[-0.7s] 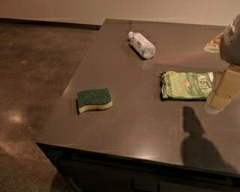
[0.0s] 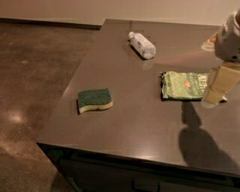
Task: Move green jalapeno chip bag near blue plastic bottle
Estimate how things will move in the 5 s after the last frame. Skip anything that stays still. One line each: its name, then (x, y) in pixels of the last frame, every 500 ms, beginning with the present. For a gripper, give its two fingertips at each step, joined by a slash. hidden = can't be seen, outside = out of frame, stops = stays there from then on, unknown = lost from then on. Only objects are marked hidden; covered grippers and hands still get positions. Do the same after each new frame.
green jalapeno chip bag: (191, 86) (191, 86) (191, 86) (191, 86) (191, 86) (191, 86) (190, 82) (187, 77) (182, 69) (174, 62) (171, 59)
robot gripper: (207, 105)/(204, 47) (203, 100)/(200, 49) (198, 94)/(196, 51) (194, 98)/(192, 58) (193, 102)/(189, 64) (191, 104)/(187, 69) (189, 96)/(186, 72) (186, 83)/(185, 72) (180, 73)/(180, 67) (173, 65)/(173, 59) (169, 62)/(169, 56)

